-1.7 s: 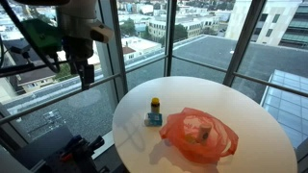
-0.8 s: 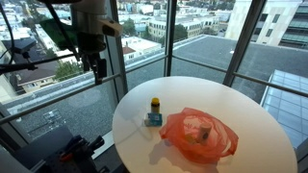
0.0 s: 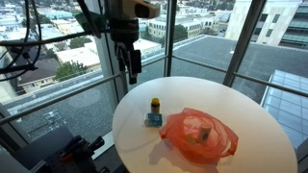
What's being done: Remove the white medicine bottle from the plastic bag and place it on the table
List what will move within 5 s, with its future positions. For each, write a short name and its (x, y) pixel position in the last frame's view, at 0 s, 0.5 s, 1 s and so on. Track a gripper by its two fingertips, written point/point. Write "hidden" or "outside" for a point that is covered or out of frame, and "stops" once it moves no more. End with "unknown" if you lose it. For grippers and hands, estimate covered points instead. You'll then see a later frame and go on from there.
gripper: (132, 84)/(123, 72) (145, 89)/(137, 74) (147, 91)/(139, 75) (171, 104)/(162, 83) (190, 125)/(181, 99) (204, 138)/(194, 111) (206, 141)/(197, 115) (211, 154)/(202, 127) (215, 154)/(207, 131) (218, 143)/(210, 123) (214, 140)/(206, 122)

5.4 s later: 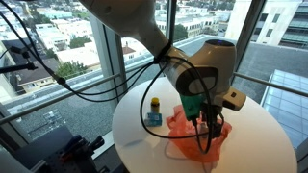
white medicine bottle: (205, 131) (203, 132) (198, 132) (193, 128) (192, 129) (191, 129) (186, 133) (170, 143) (154, 146) (152, 136) (164, 128)
red plastic bag: (198, 133) (197, 133) (193, 133) (189, 135) (190, 135) (191, 136) (192, 136) (192, 136) (192, 135) (191, 134) (195, 134)
gripper: (210, 138)/(204, 122) (208, 134)/(205, 128) (203, 129)/(200, 123) (196, 125)/(194, 119) (194, 122)/(191, 116) (196, 119)/(192, 112) (193, 129)/(189, 121) (175, 141)/(172, 132) (157, 143)/(154, 136) (155, 132)/(152, 126) (166, 124)/(163, 118)

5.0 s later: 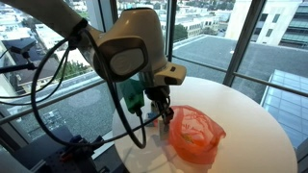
white medicine bottle: (164, 128) (181, 134) (183, 141) (185, 147) (187, 154) (185, 160) (183, 166) stops
red plastic bag: (195, 134) (198, 135) (200, 136) (202, 137) stops
gripper: (166, 124)/(163, 118) (184, 131)/(180, 124) (197, 137)/(192, 130) (196, 147)/(192, 139) (191, 154)/(187, 146) (187, 160)/(184, 151) (186, 167)/(182, 154) (191, 171)/(182, 145) (198, 162)/(187, 136) (185, 138)/(173, 117) (169, 115)/(155, 99)

